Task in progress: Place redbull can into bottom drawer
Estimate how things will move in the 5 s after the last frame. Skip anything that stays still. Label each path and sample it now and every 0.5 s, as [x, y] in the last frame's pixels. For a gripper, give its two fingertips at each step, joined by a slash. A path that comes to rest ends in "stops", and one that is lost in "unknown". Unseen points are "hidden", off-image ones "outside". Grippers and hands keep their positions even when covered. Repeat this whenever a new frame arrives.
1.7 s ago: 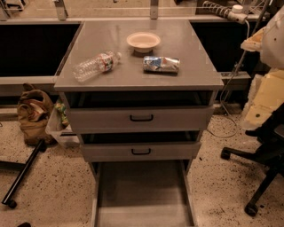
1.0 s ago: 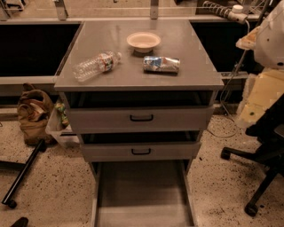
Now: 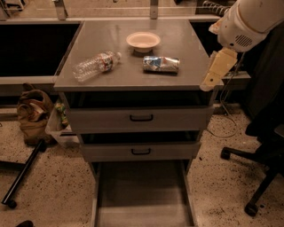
silver and blue Red Bull can: [162, 65] [162, 65] [162, 65] [162, 65] [162, 65] [162, 65] [162, 65] [162, 65] [162, 65] [161, 64] [166, 54]
robot gripper with yellow fingers: [203, 88]/[209, 29] [202, 88]/[207, 30] [197, 83]/[200, 30] [191, 78]/[193, 31] [188, 79]/[192, 37] [181, 78]/[183, 37] [174, 78]/[174, 37] [168, 78]/[167, 39] [165, 80]/[164, 47] [162, 73]/[161, 55] [167, 63]/[166, 47]

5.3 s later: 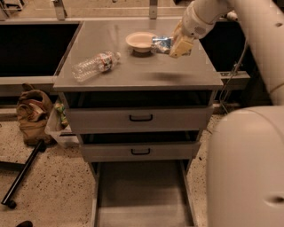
silver and blue Red Bull can: [171, 46] [179, 42] [186, 38] [177, 67] [173, 78] [173, 97] [166, 124] [153, 137] [150, 140] [148, 149] [147, 159]
robot gripper with yellow fingers: [172, 55]/[171, 39] [179, 54]/[180, 35] [186, 52]/[189, 31] [177, 79]/[179, 59] [173, 89]/[176, 68] [172, 108]/[175, 88] [165, 135]/[169, 116] [154, 148]/[156, 128] [150, 151]/[152, 131] [149, 159]/[151, 141] [147, 168]/[150, 151]

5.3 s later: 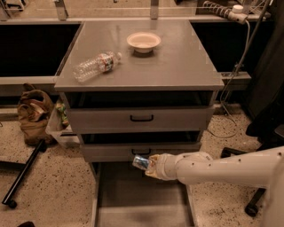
silver and blue Red Bull can: [146, 165] [145, 162] [145, 164] [143, 172] [143, 178] [143, 182] [144, 185] [145, 189] [146, 193] [147, 195] [147, 196]
robot gripper with yellow fingers: [146, 173]/[150, 158] [145, 170]/[149, 155] [145, 172]/[149, 158] [143, 179]/[147, 166] [142, 185]/[148, 173] [142, 189]/[148, 177] [142, 192]/[149, 180] [144, 196]/[150, 184] [145, 199]/[151, 188] [145, 202]/[152, 190] [146, 203]/[152, 192]

